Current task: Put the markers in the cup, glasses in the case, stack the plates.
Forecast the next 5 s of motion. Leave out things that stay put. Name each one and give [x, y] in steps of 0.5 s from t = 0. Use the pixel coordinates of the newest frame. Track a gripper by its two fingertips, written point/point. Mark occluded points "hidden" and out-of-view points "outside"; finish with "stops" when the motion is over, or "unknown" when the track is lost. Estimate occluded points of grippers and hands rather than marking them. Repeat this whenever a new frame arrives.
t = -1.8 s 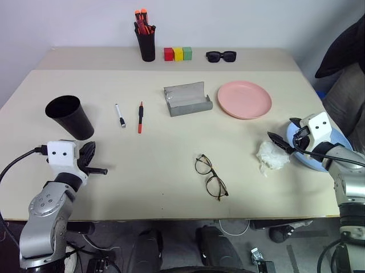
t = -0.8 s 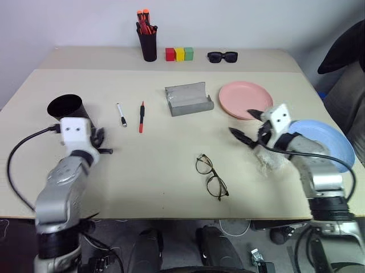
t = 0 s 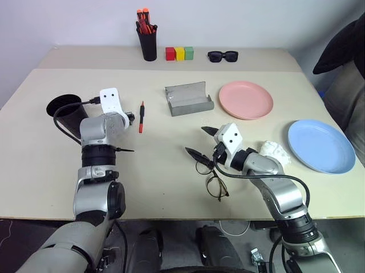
white marker with black cap: hidden hidden [121, 71] [71, 64] [44, 71] hidden hidden hidden hidden hidden hidden
red and black marker: [143, 117] [143, 117] [143, 117] [143, 117] [143, 117] [143, 117] [143, 117] [143, 117] hidden [50, 57] [52, 69]
left gripper: [116, 118]/[129, 117] [122, 119]/[126, 119] [121, 89]/[125, 89] [75, 77]/[78, 76] [50, 86]/[54, 85] [49, 93]/[65, 88] [89, 96]/[116, 92] [130, 110]/[148, 110] [134, 111]/[141, 110] [85, 85]/[89, 84] [55, 82]/[59, 81]
right gripper: [185, 147]/[201, 127] [182, 151]/[198, 130] [181, 150]/[196, 128] [168, 135]/[185, 114] [159, 128]/[177, 107] [159, 130]/[177, 109] [176, 125]/[194, 105] [190, 132]/[207, 112] [191, 141]/[206, 120] [172, 138]/[189, 118] [160, 136]/[178, 115]

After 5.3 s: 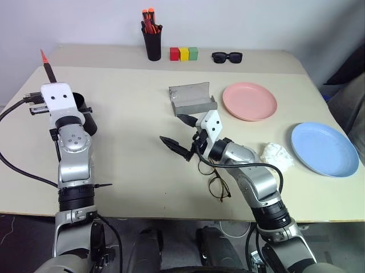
red and black marker: [53, 81] [67, 97] [74, 106] [80, 114] stops
gray glasses case: [191, 100] [192, 100] [193, 100] [193, 101] [189, 111] [185, 123] [182, 127] stops
tortoiseshell eyeglasses: [213, 177] [213, 177] [213, 177] [213, 177] [213, 177] [213, 177] [213, 177] [213, 177] [214, 175] [217, 159] [192, 129]
left gripper: [56, 93]/[60, 92] [90, 100]/[103, 98] [139, 108]/[147, 108] [188, 115]/[191, 117] [179, 125]/[181, 127] [169, 135]/[171, 141] [168, 131]/[170, 144] [173, 136]/[176, 154] [174, 159]/[179, 177] [164, 152]/[171, 168] [146, 143]/[157, 156]
right gripper: [160, 136]/[177, 115] [179, 139]/[198, 119] [204, 143]/[225, 124] [230, 147]/[252, 129] [226, 148]/[248, 129] [220, 148]/[240, 129] [217, 153]/[235, 135] [215, 167]/[232, 149] [212, 174]/[222, 164] [217, 157]/[220, 154] [191, 125]/[194, 123]

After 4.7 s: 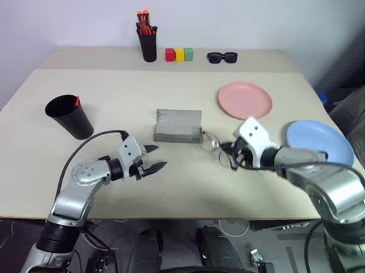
gray glasses case: [181, 127] [181, 127] [181, 127] [181, 127] [181, 127] [184, 130] [186, 137] [185, 143] stops
tortoiseshell eyeglasses: [220, 150] [173, 114] [179, 129] [182, 129] [183, 130] [185, 133] hidden hidden hidden hidden hidden
pink plate: [249, 101] [249, 101] [249, 101] [249, 101] [249, 101] [249, 101] [249, 101] [249, 101] [250, 97] [290, 93] [308, 110]
left gripper: [159, 147]/[168, 162] [137, 139]/[150, 151] [131, 139]/[144, 151] [147, 110]/[152, 115] [160, 101]/[162, 103] [171, 106]/[172, 108] [177, 122]/[178, 124] [180, 127]/[181, 129] [169, 133]/[170, 135] [171, 136]/[173, 138] [178, 139]/[179, 141]
right gripper: [220, 147]/[222, 144] [172, 111]/[175, 109] [178, 126]/[181, 124] [186, 135]/[191, 121] [205, 144]/[216, 129] [217, 145]/[233, 134] [221, 137]/[237, 127] [228, 124]/[241, 116] [237, 118]/[242, 112] [274, 117]/[277, 112] [276, 132]/[282, 124]

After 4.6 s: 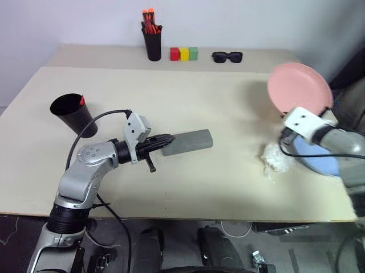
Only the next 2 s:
pink plate: [300, 92] [310, 114] [320, 137] [326, 151] [326, 151]
crumpled white tissue: [275, 156] [275, 156] [275, 156] [282, 151] [317, 123]
left gripper: [173, 136]/[175, 138] [179, 139]/[180, 142] [185, 143]/[186, 145] [188, 146]/[190, 148] [187, 146]/[189, 148]
right gripper: [283, 117]/[286, 112] [274, 136]/[281, 127] [264, 155]/[276, 142] [269, 160]/[279, 149] [311, 130]/[317, 123]

